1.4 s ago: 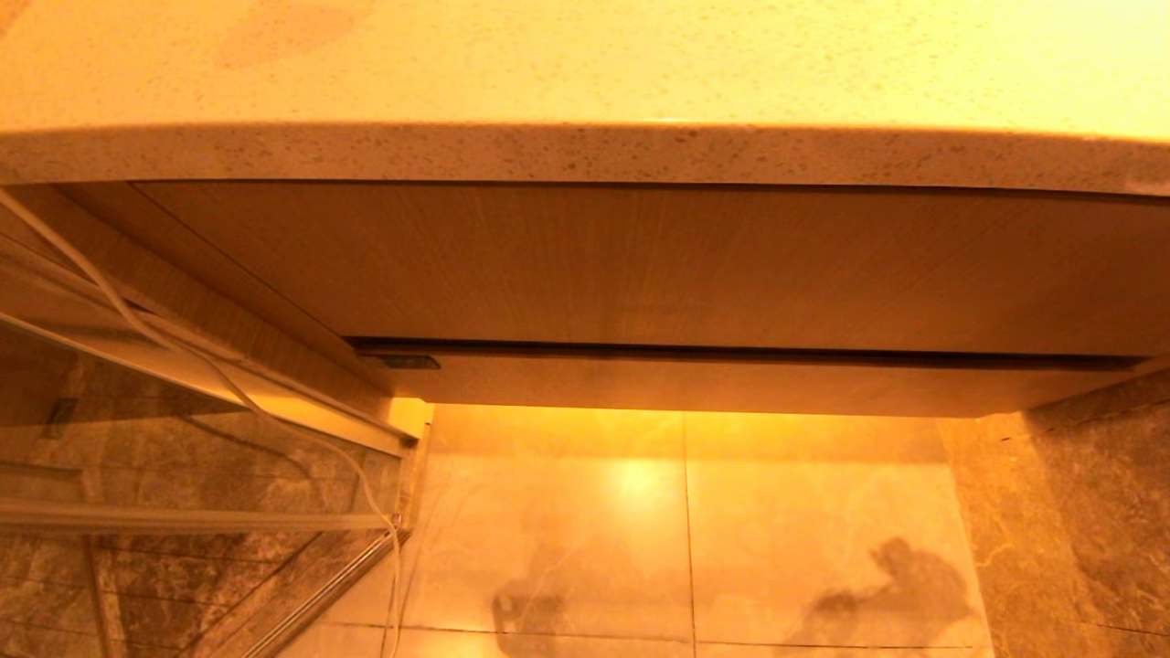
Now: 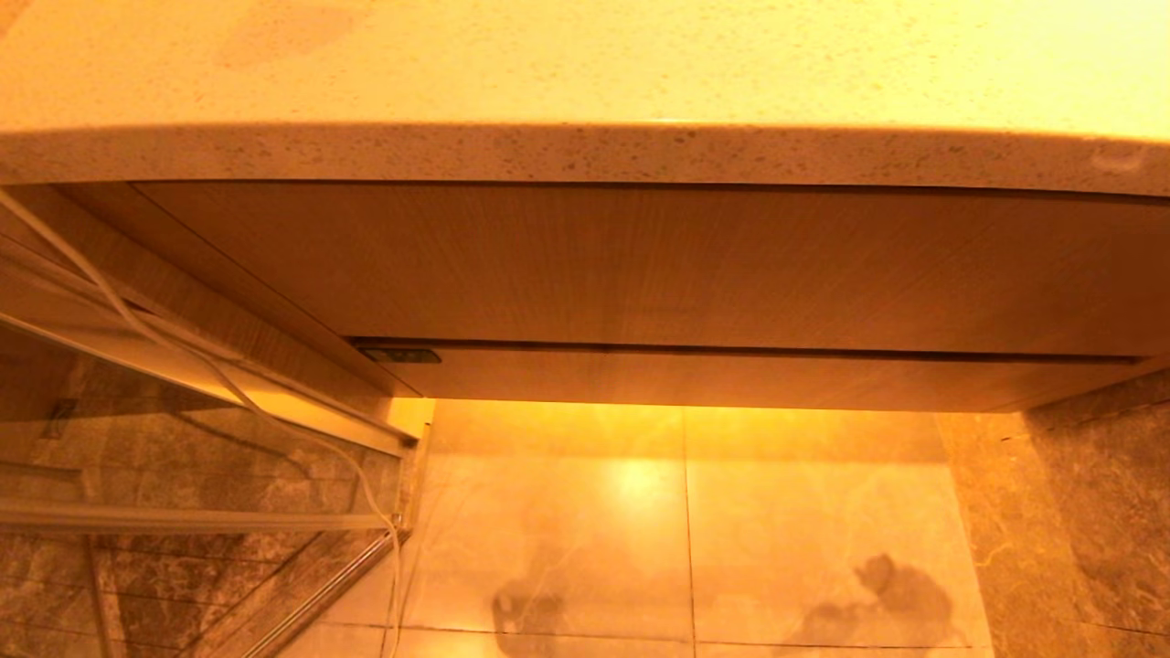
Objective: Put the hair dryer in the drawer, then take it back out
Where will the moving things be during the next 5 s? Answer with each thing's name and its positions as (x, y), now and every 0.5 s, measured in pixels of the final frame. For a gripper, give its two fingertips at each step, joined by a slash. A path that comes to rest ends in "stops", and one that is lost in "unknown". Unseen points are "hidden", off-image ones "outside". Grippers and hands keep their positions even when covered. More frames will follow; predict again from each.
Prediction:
robot's right gripper: outside outside outside outside outside outside (1029, 482)/(1030, 480) (955, 479)/(955, 477) (1024, 502)/(1026, 500) (1073, 510)/(1075, 508) (1106, 519)/(1109, 517)

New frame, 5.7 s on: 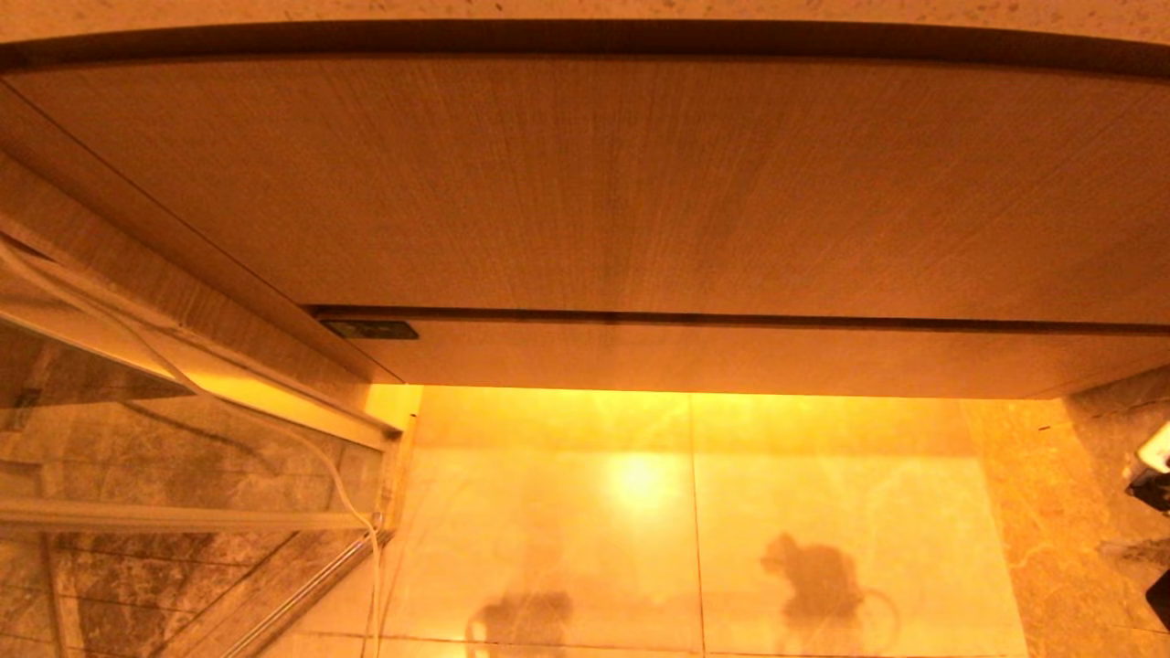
robot's right gripper: (1111, 529)/(1113, 527) (1109, 521)/(1111, 519) (1059, 479)/(1060, 476) (991, 481)/(991, 477) (1005, 490)/(1006, 477) (1018, 523)/(1028, 439) (1012, 534)/(1023, 421) (1014, 538)/(1018, 414) (1023, 549)/(1030, 419) (1028, 552)/(1037, 419) (1028, 545)/(1040, 410)

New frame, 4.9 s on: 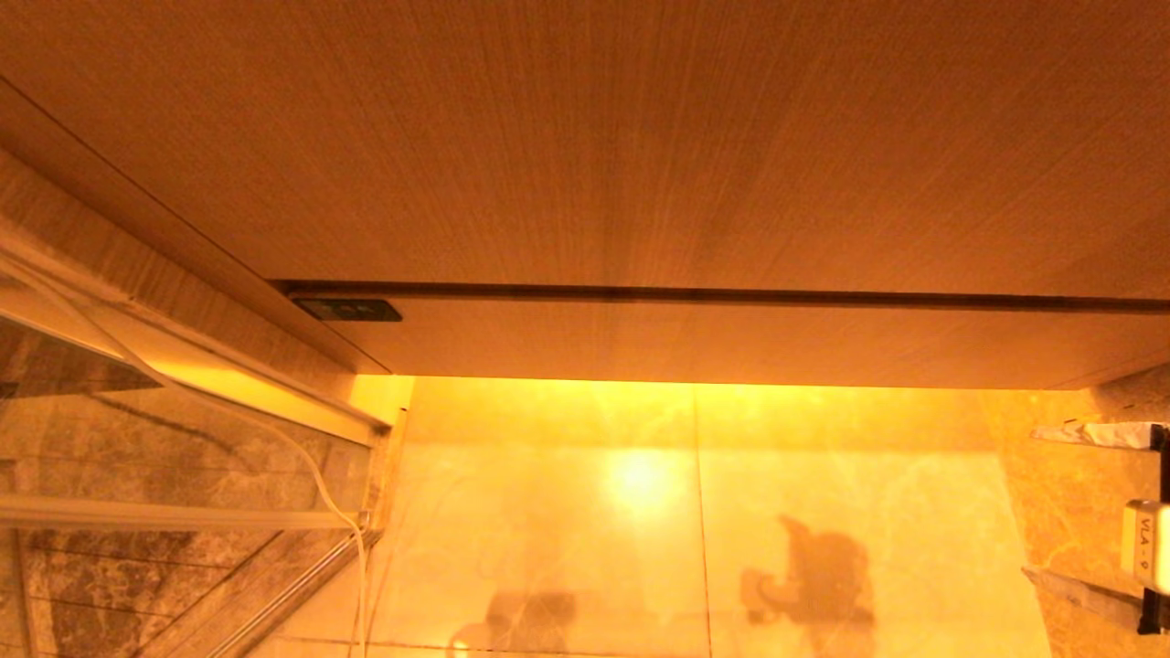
robot's right gripper: (1028, 547)/(1039, 413) (1027, 545)/(1042, 409) (1023, 526)/(1041, 392) (986, 507)/(995, 376) (947, 503)/(928, 378) (920, 465)/(898, 356) (922, 457)/(910, 343) (931, 463)/(939, 347) (901, 426)/(926, 316) (873, 397)/(902, 296) (865, 382)/(901, 284)

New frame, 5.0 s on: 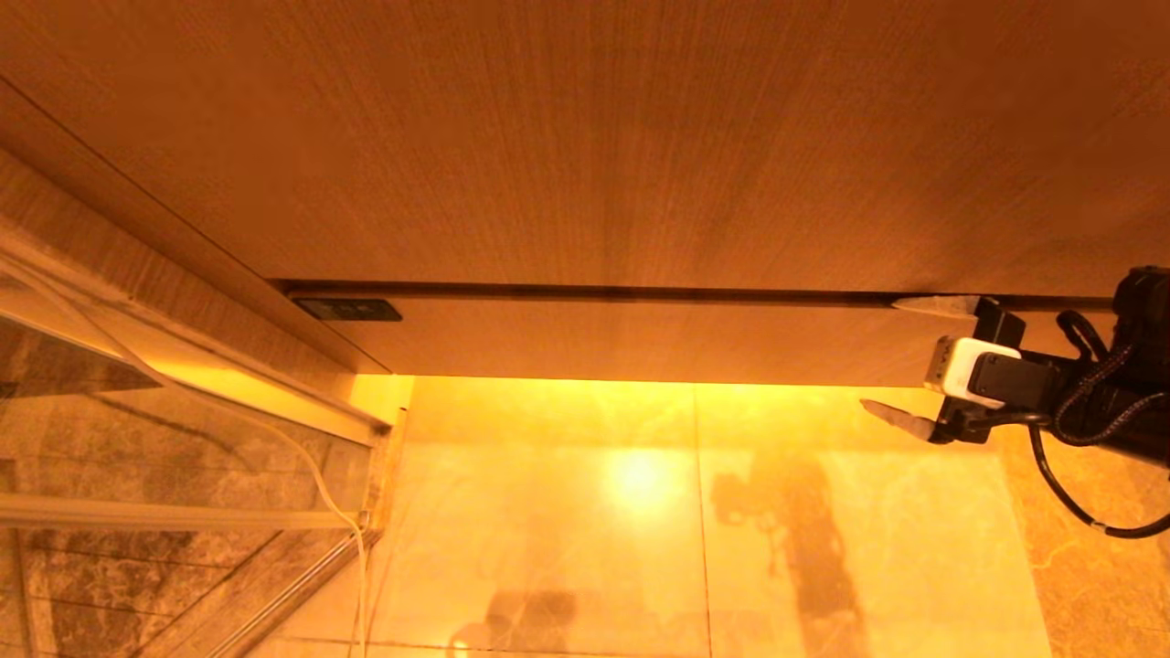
wooden drawer: (742, 342) (742, 342) (742, 343) (741, 349) (739, 355) (737, 364) (735, 375) (732, 387) (733, 409) (735, 456) (735, 496)
white hair dryer: hidden hidden hidden hidden hidden hidden hidden (941, 358) (950, 386) (971, 454) (988, 515)
robot's right gripper: (865, 382)/(901, 284) (865, 375)/(905, 277) (856, 377)/(893, 281) (834, 388)/(865, 297) (839, 416)/(862, 327) (851, 445)/(867, 356) (869, 477)/(876, 383) (905, 498)/(907, 399) (981, 577)/(968, 454) (1044, 626)/(1026, 477) (1041, 595)/(1039, 453)

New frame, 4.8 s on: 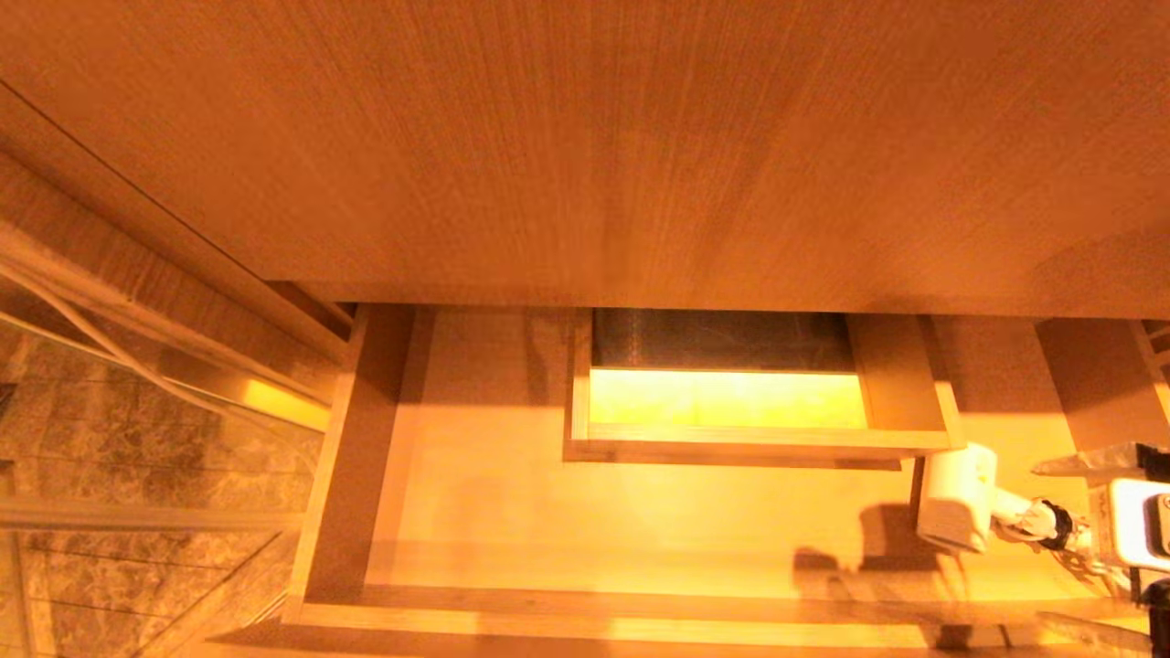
wooden drawer: (735, 490) (735, 505) (735, 517) stops
white hair dryer: (985, 504) (992, 530) (998, 552) stops
robot's right gripper: (1042, 607)/(1035, 460) (1042, 533)/(1049, 452) (1094, 468)/(1095, 465) (1148, 524)/(1149, 521) outside outside outside outside outside (1153, 576)/(1155, 574) (1132, 582)/(1134, 581)

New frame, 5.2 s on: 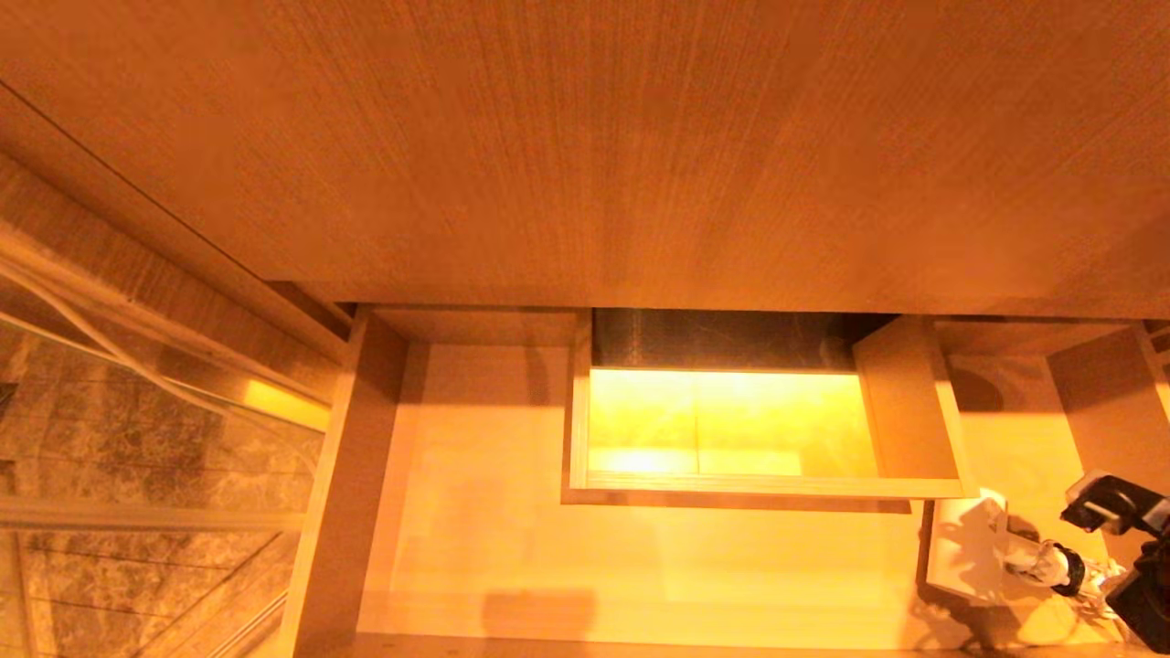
robot's right gripper: (1117, 584)/(1119, 583) (1099, 552)/(1101, 551) (1075, 530)/(1076, 528) (1071, 556)/(1082, 544) (1056, 571)/(1101, 527) (1056, 587)/(1116, 531) (1028, 581)/(1069, 506) (1034, 576)/(1068, 499) (1014, 580)/(1030, 498) (1008, 561)/(1019, 481) (1000, 559)/(1009, 481)

